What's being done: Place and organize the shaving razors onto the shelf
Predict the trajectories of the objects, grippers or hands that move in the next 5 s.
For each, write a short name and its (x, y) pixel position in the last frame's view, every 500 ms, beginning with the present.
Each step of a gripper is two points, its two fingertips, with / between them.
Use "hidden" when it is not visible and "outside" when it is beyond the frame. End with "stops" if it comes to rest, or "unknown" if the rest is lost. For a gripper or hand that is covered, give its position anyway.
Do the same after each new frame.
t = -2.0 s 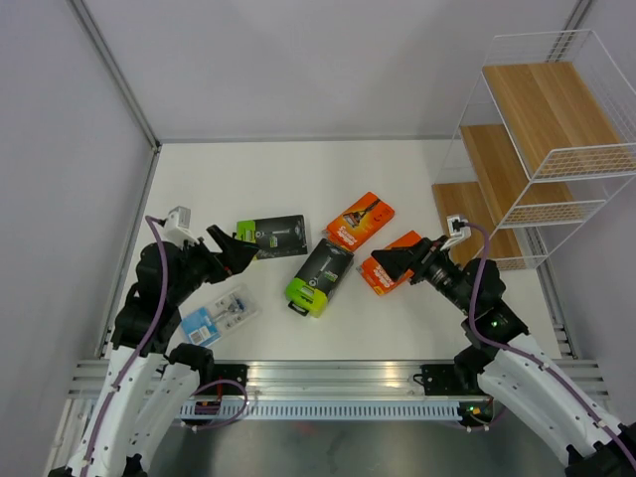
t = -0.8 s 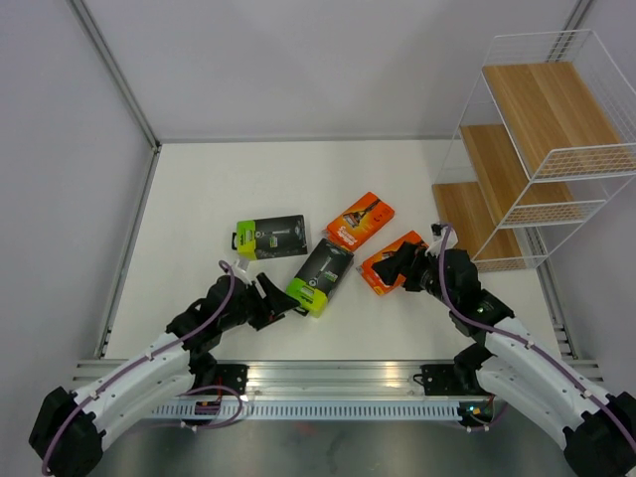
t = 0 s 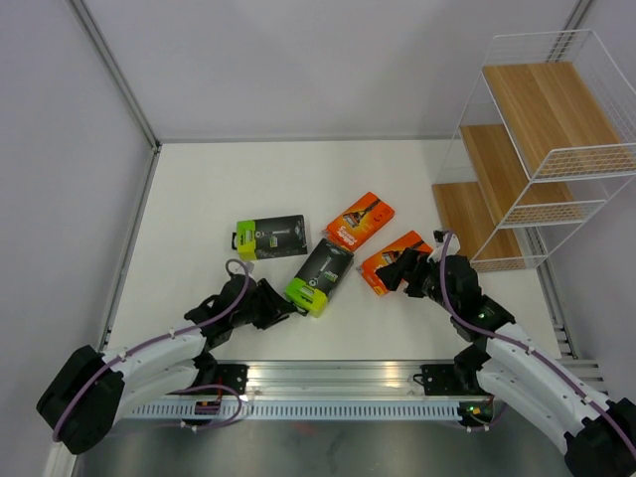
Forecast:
green and black razor box: (320, 277) (322, 274) (324, 267) (309, 262) (288, 267) (263, 275) (223, 270) stops
orange razor pack: (360, 221) (360, 219) (363, 218) (363, 218) (363, 218) (351, 210) (340, 201) stops
orange razor pack: (396, 262) (396, 262) (396, 262) (396, 262) (396, 262) (365, 246) (346, 235) stops
robot's left gripper: (288, 313)/(295, 307) (293, 303)/(297, 300) (295, 284)/(295, 284) (277, 260)/(277, 260) (259, 254)/(259, 254) (255, 229)/(255, 229) (225, 219)/(238, 215) (170, 267)/(183, 239) (178, 278)/(180, 257) (177, 280)/(180, 259) (184, 278)/(186, 266)
robot's right gripper: (377, 272)/(402, 275) (379, 273)/(404, 276) (383, 271)/(409, 277) (395, 255)/(425, 266) (397, 261)/(425, 275) (363, 240)/(387, 248) (322, 255)/(347, 257) (330, 265)/(356, 265) (333, 273)/(359, 271) (329, 276)/(355, 272) (321, 268)/(347, 265)

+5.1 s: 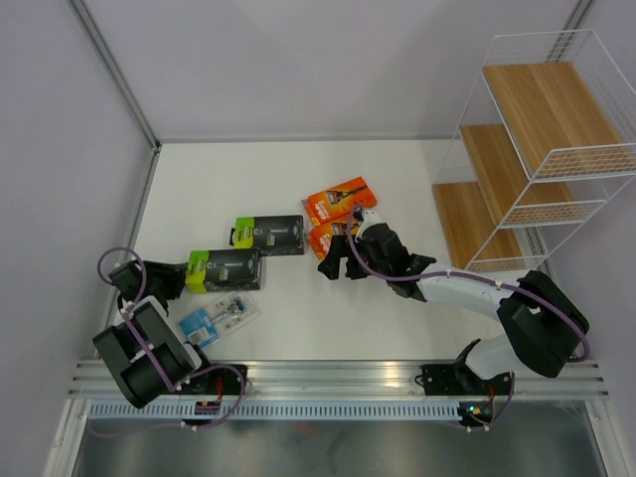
green and black razor box: (223, 270) (224, 269) (226, 263) (262, 252) (301, 240) (342, 228) (406, 212) (439, 205) (450, 202) (445, 197) (442, 195)
robot's left gripper: (184, 277)/(185, 265) (188, 265)/(188, 264) (186, 246)/(186, 246) (229, 222)/(229, 222) (282, 223)/(282, 223) (353, 206)/(353, 206) (424, 186)/(424, 186) (449, 179)/(449, 179) (455, 171)/(455, 171) (435, 169)/(435, 169) (430, 163)/(430, 163)
robot's right gripper: (320, 268)/(346, 264) (316, 265)/(343, 262) (319, 260)/(345, 261) (334, 261)/(360, 266) (382, 265)/(410, 278) (438, 263)/(462, 287) (453, 259)/(478, 280) (463, 260)/(487, 280) stops

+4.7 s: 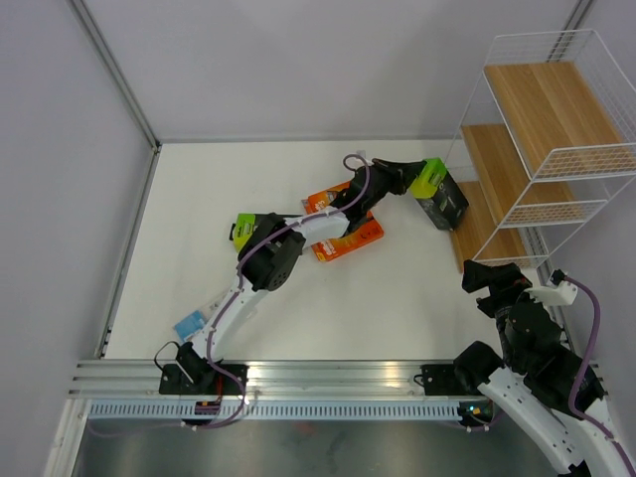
green and black razor box: (439, 194) (444, 196) (447, 199) (444, 196) (451, 188) (457, 198) (443, 197) (435, 197) (445, 217) (448, 226) (468, 237)
robot's left gripper: (423, 165)/(423, 165) (432, 164)/(432, 164) (444, 169)/(444, 169) (443, 169)/(443, 169) (459, 161)/(459, 161) (464, 182)/(464, 182) (417, 162)/(417, 162) (406, 172)/(406, 172) (427, 198)/(427, 198) (417, 202)/(417, 202) (432, 228)/(432, 228)

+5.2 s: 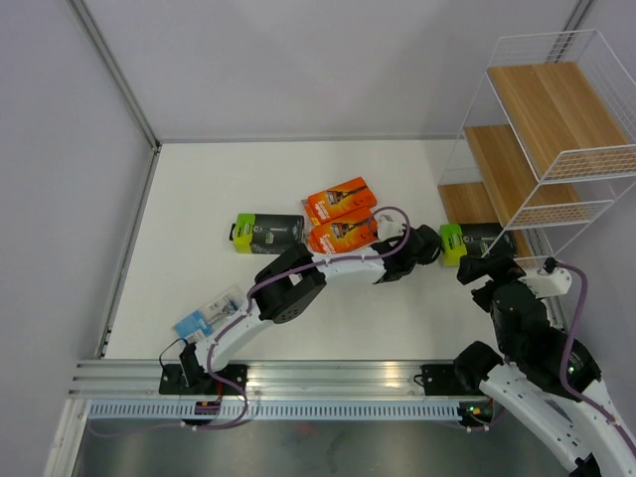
green and black razor box: (478, 243) (487, 244) (497, 246) stops
robot's left gripper: (436, 239)/(436, 239) (448, 239)/(448, 239) (461, 247)/(461, 247) (460, 246)/(463, 243) (413, 235)/(428, 224) (293, 200)/(313, 182) (213, 227)/(223, 207) (224, 238)/(229, 228) (227, 232)/(231, 225) (236, 231)/(238, 228) (239, 227)/(239, 227)
robot's right gripper: (463, 257)/(487, 280) (470, 250)/(494, 274) (470, 251)/(495, 274) (465, 251)/(492, 273) (445, 243)/(473, 262) (387, 223)/(417, 234) (330, 220)/(359, 226) (303, 219)/(330, 221) (298, 220)/(325, 223) (293, 219)/(319, 221) (289, 221)/(316, 224)

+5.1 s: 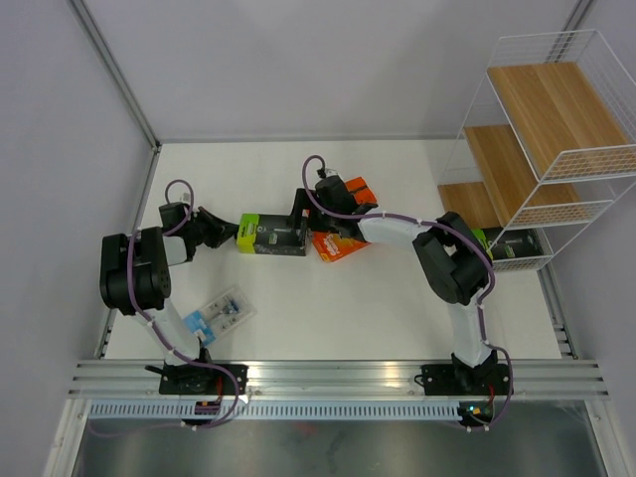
green and black razor box: (271, 235) (270, 235) (274, 224) (341, 195) (406, 215) (426, 212) (428, 209) (428, 208) (437, 212) (452, 203) (473, 212)
robot's left gripper: (240, 228)/(240, 228) (240, 228)/(240, 228) (245, 207)/(245, 207) (315, 168)/(315, 168) (375, 213)/(375, 213) (395, 213)/(395, 213) (396, 210)/(396, 210) (394, 210)/(394, 210) (402, 213)/(402, 213) (422, 191)/(422, 191) (438, 207)/(438, 207)
robot's right gripper: (289, 222)/(316, 225) (285, 227)/(309, 231) (293, 224)/(311, 229) (354, 202)/(376, 209) (416, 199)/(441, 204) (433, 186)/(459, 191) (428, 188)/(460, 192) (424, 184)/(456, 184) (420, 177)/(454, 176) (407, 155)/(444, 159) (405, 152)/(441, 157)

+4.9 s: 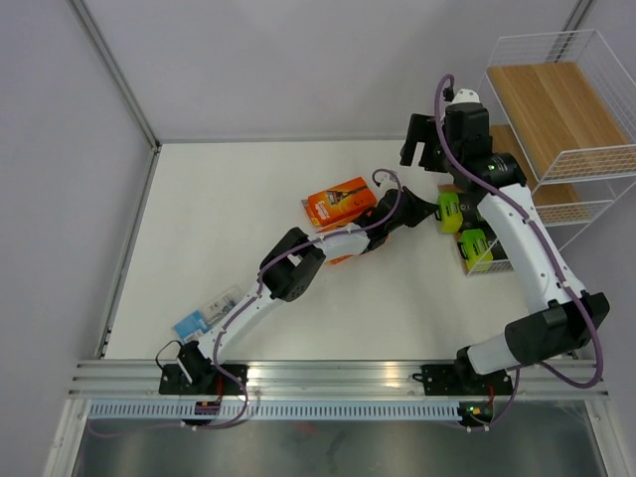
robot's left gripper: (436, 207)/(436, 207) (445, 205)/(445, 205) (453, 210)/(453, 210) (423, 224)/(436, 212) (358, 208)/(372, 193) (298, 251)/(314, 237) (305, 258)/(314, 250) (314, 248)/(319, 244) (322, 242)/(322, 242) (323, 244)/(323, 243) (321, 250)/(326, 246)
robot's right gripper: (404, 151)/(441, 156) (403, 158)/(439, 163) (403, 163)/(438, 167) (402, 165)/(438, 169) (404, 164)/(440, 167) (376, 209)/(406, 210) (369, 220)/(398, 222) (366, 223)/(394, 226) (364, 231)/(392, 234) (366, 235)/(393, 240) (366, 236)/(392, 241)

